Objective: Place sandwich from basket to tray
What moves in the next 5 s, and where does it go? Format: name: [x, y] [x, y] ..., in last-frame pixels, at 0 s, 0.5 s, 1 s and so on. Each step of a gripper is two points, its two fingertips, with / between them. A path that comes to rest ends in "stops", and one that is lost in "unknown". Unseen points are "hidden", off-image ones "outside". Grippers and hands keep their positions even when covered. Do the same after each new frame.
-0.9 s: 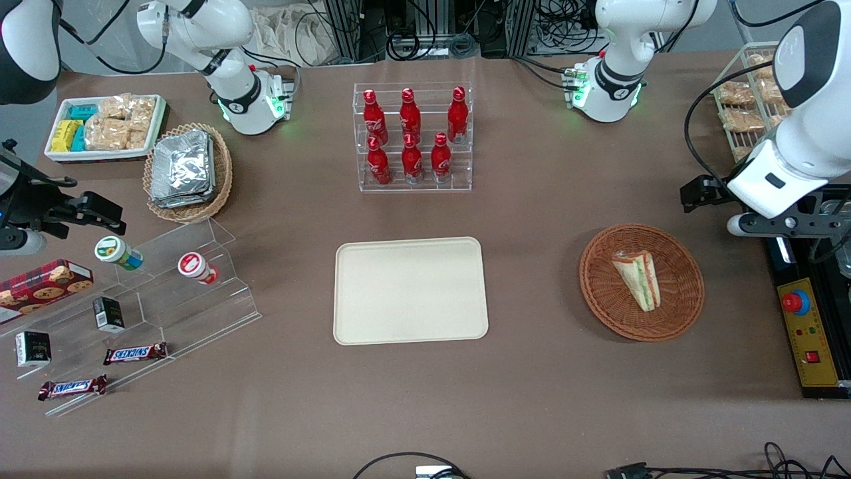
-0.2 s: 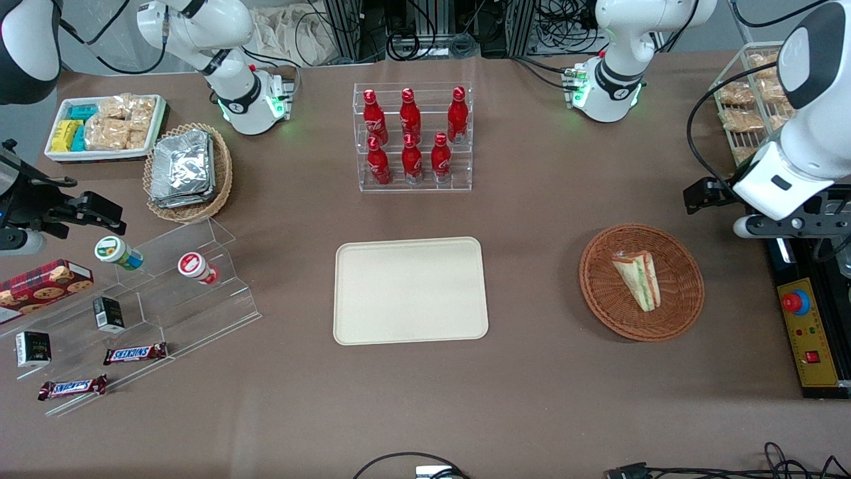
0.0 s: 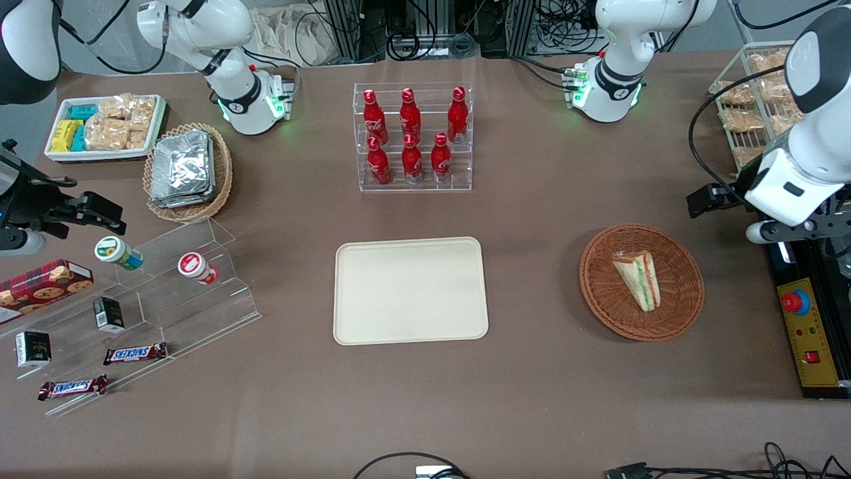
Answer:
wrapped triangular sandwich: [638, 279] [638, 279] [638, 279] [638, 279] [638, 279] [636, 278] [618, 274] [556, 274] [510, 277] [489, 287] [480, 289]
gripper: [693, 213]/[744, 207] [673, 243]/[715, 229] [644, 270]/[680, 256] [625, 278]/[658, 265] [621, 280]/[648, 269] [635, 276]/[644, 271] [614, 270]/[621, 268] [547, 270]/[554, 270] [497, 270]/[504, 272] [481, 285]/[487, 286] [468, 284]/[474, 284]

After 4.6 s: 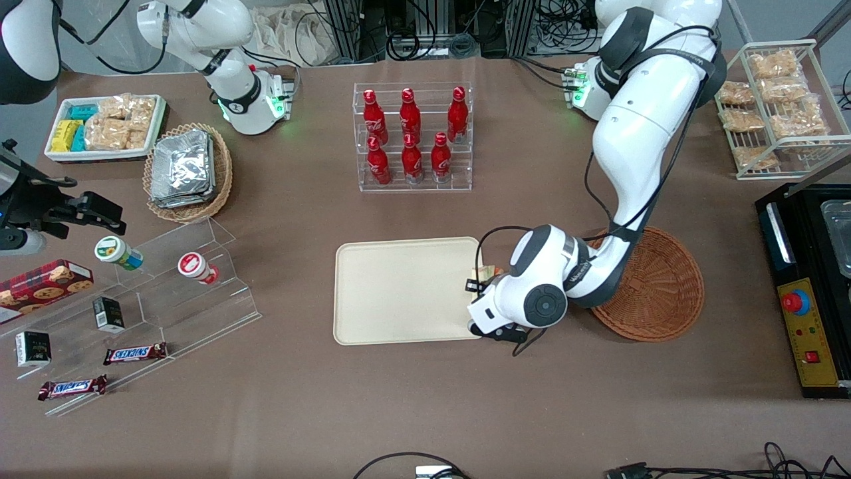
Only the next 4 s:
wrapped triangular sandwich: [487, 289] [479, 289] [471, 290] stops
gripper: [480, 286]/[486, 287] [467, 283]/[472, 284] [461, 284]/[478, 286] [494, 284]/[534, 287] [631, 219]/[679, 217] [649, 185]/[702, 182] [665, 201]/[716, 201] [673, 192]/[725, 194] [675, 196]/[728, 199]

